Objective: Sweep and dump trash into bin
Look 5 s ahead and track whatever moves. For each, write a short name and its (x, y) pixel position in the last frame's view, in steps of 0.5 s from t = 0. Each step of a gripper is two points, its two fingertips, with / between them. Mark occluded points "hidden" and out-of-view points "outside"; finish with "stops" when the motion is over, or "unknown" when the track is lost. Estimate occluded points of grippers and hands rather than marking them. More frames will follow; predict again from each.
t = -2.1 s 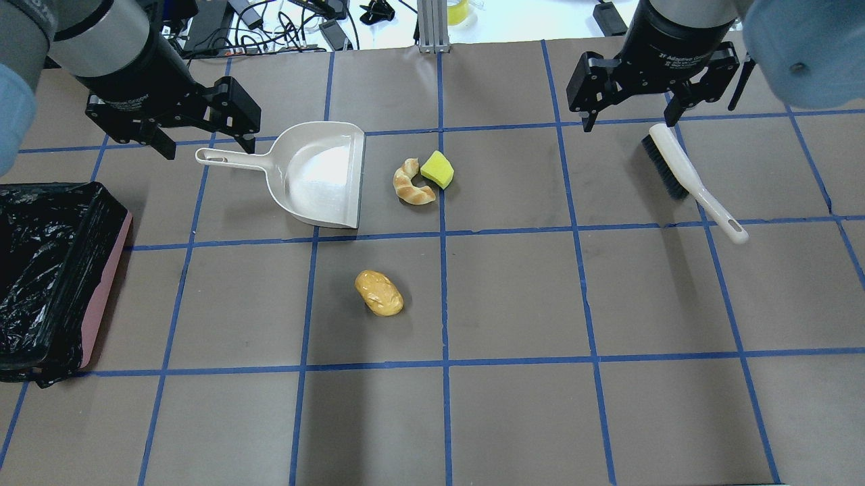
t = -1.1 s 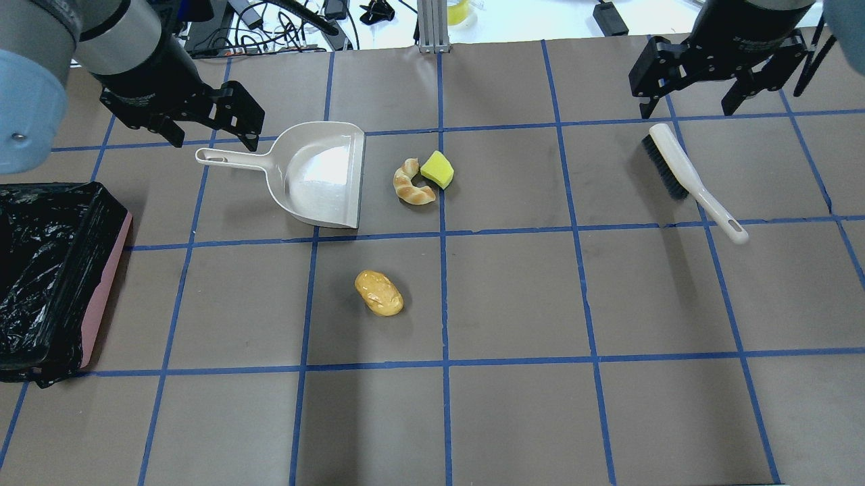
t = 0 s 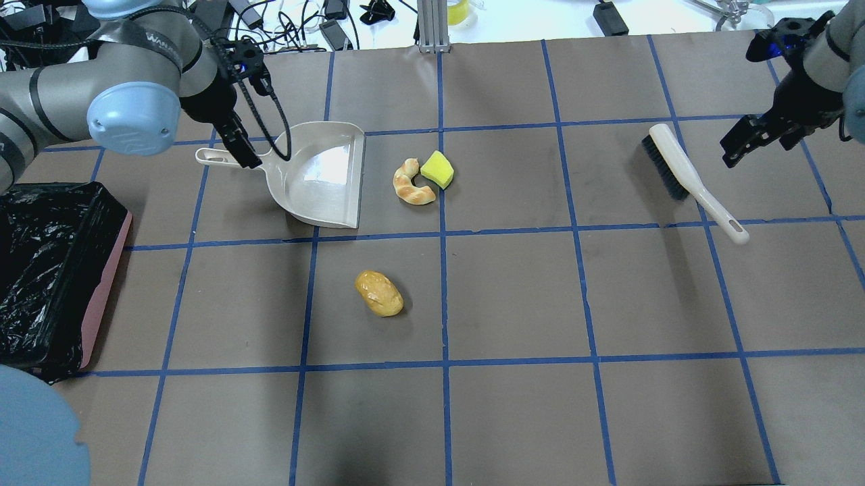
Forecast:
white hand brush with black bristles: (688, 177) (688, 177) (688, 177) (688, 177) (688, 177) (687, 176) (686, 171) (674, 163) (606, 166) (555, 178) (504, 191)
robot's left gripper: (239, 127)/(259, 165) (237, 123)/(235, 164) (238, 145)/(230, 183) (232, 153)/(225, 188) (229, 159)/(223, 188) (232, 168)/(229, 181) stops
robot's right gripper: (727, 162)/(781, 147) (710, 192)/(755, 178) (700, 209)/(742, 195) (695, 222)/(733, 210) (696, 228)/(725, 220) (704, 224)/(716, 221) (707, 218)/(719, 214) (691, 209)/(705, 209) (602, 210)/(616, 210) (520, 228)/(535, 228) (477, 245)/(491, 245)

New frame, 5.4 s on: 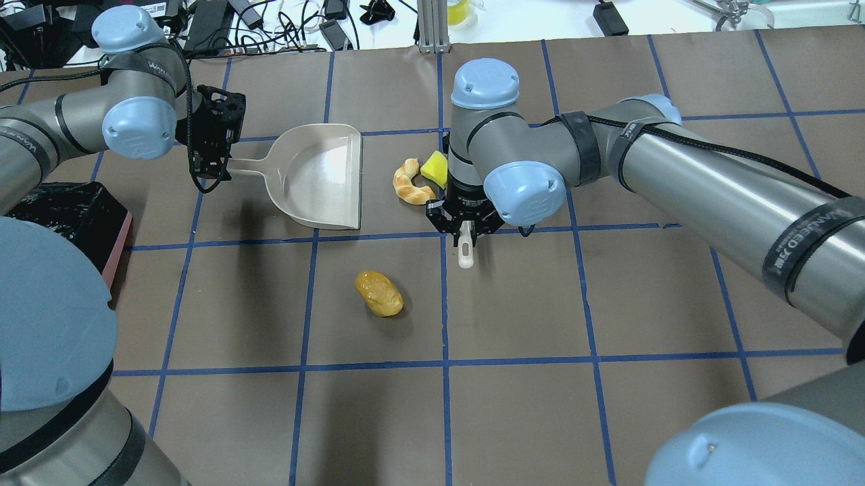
beige dustpan: (303, 174) (303, 174) (303, 174) (302, 174) (296, 171) (229, 170) (133, 178) (35, 202) (5, 219) (10, 232) (39, 233)
white hand brush with black bristles: (466, 200) (406, 200) (347, 201) (331, 193) (373, 182) (433, 205) (466, 241) (468, 239) (472, 230) (477, 218) (482, 209)
croissant: (411, 184) (365, 185) (320, 186) hidden (290, 185) (224, 187) (136, 196) hidden hidden hidden (17, 256)
yellow sponge piece: (437, 169) hidden hidden hidden (307, 169) (242, 169) (154, 175) hidden hidden hidden (26, 234)
robot's left gripper: (231, 168)/(229, 181) (231, 168)/(229, 181) (231, 168)/(229, 181) (231, 167)/(229, 181) (224, 163)/(222, 177) (162, 165)/(159, 179) (32, 189)/(28, 205) outside outside outside outside
robot's right gripper: (456, 244)/(470, 244) (408, 240)/(422, 241) (334, 244)/(348, 247) (310, 238)/(324, 242) (366, 227)/(381, 229) (436, 240)/(452, 240) (460, 288)/(476, 289) (463, 289)/(479, 290) (468, 267)/(484, 268) (470, 254)/(486, 256) (473, 251)/(489, 253)

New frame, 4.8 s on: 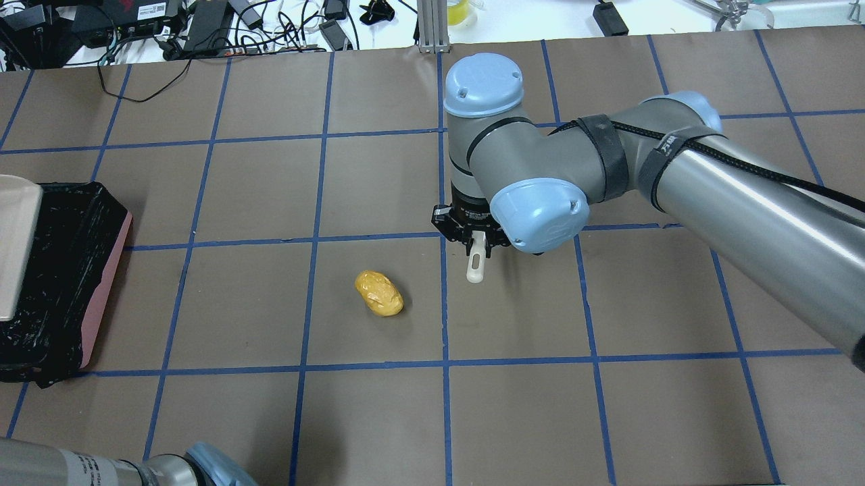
beige dustpan: (13, 240) (108, 238) (215, 263) (262, 275) (287, 282) (290, 278) (292, 277) (293, 275) (294, 275) (295, 272) (295, 265)
white hand brush with black bristles: (480, 211) (492, 206) (504, 230) (483, 263) (450, 297) (419, 309) (397, 316) (372, 317) (319, 299) (279, 287) (288, 301)
croissant: hidden (97, 252) (204, 272) (252, 283) (280, 290) (283, 288) (285, 286) (286, 285) hidden hidden hidden
yellow sponge piece: hidden (118, 237) (225, 259) (271, 271) (298, 277) (301, 274) (303, 273) (304, 270) hidden hidden hidden
robot's left gripper: outside (12, 206)/outside (143, 232)/(132, 246) (191, 253)/(182, 268) (209, 256)/(201, 271) stops
robot's right gripper: (470, 252)/(486, 254) (484, 247)/(500, 249) (491, 270)/(507, 272) (482, 301)/(498, 303) (437, 334)/(453, 337) (400, 356)/(416, 359) (380, 364)/(395, 367) (349, 366)/(365, 371) (293, 345)/(309, 351) (239, 324)/(254, 332) (261, 328)/(275, 335)

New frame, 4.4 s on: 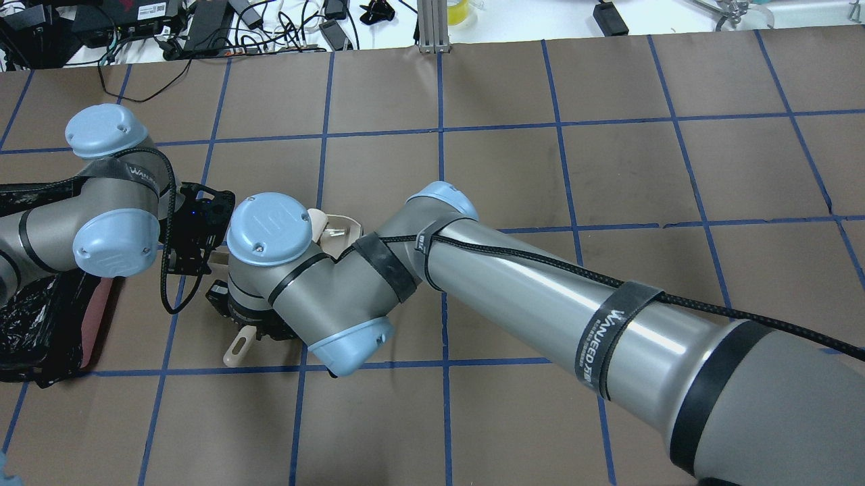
beige dustpan: (295, 274) (295, 267) (295, 259) (297, 248) (290, 223) (242, 174) (156, 144) (63, 157) hidden hidden (5, 209)
white hand brush with black bristles: (277, 283) (286, 297) (295, 311) (321, 320) (380, 299) (478, 221) (597, 153) (703, 133) (696, 140) (688, 147) (682, 152)
croissant: hidden hidden hidden hidden hidden (241, 196) (155, 173) (62, 188) hidden hidden (47, 251)
yellow sponge piece: hidden hidden hidden (302, 238) (292, 217) (242, 172) (155, 147) (63, 161) hidden hidden (67, 242)
orange-yellow potato: hidden hidden hidden (329, 240) (320, 215) (265, 160) (177, 129) (88, 146) hidden hidden (49, 287)
robot's left gripper: (214, 259)/(209, 274) (214, 256)/(208, 272) (213, 249)/(208, 264) (217, 242)/(212, 258) (214, 232)/(212, 247) (173, 200)/(173, 215) (88, 185)/(88, 201) outside outside outside outside
robot's right gripper: (248, 329)/(262, 336) (254, 326)/(269, 333) (272, 339)/(285, 347) (277, 377)/(291, 386) (359, 354)/(373, 360) (447, 277)/(463, 280) (597, 195)/(614, 196) (716, 186)/(732, 185) (708, 194)/(723, 193) (692, 194)/(706, 194) (686, 198)/(700, 198)

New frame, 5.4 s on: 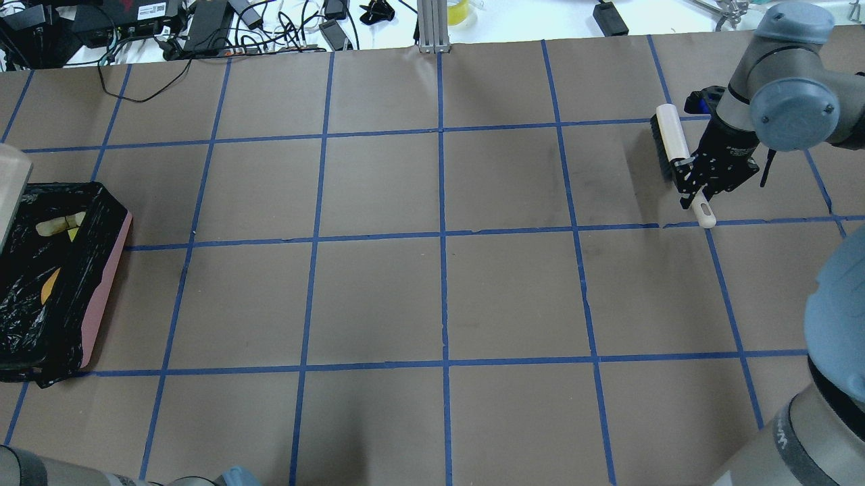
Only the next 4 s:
beige dustpan: (5, 186) (84, 98) (200, 87) (274, 117) (303, 160) (304, 165) stops
robot's left gripper: outside outside (128, 66)/(127, 85) (198, 132)/(197, 147) (227, 163)/(226, 176) (232, 168)/(231, 182) (246, 127)/(253, 163) (208, 133)/(240, 165) (170, 142)/(231, 141)
robot's right gripper: (684, 207)/(698, 206) (684, 209)/(699, 209) (677, 197)/(728, 196) (702, 155)/(760, 151) (666, 112)/(732, 111) (589, 104)/(656, 108) (576, 108)/(642, 115) (587, 110)/(655, 115) (602, 118)/(672, 120)

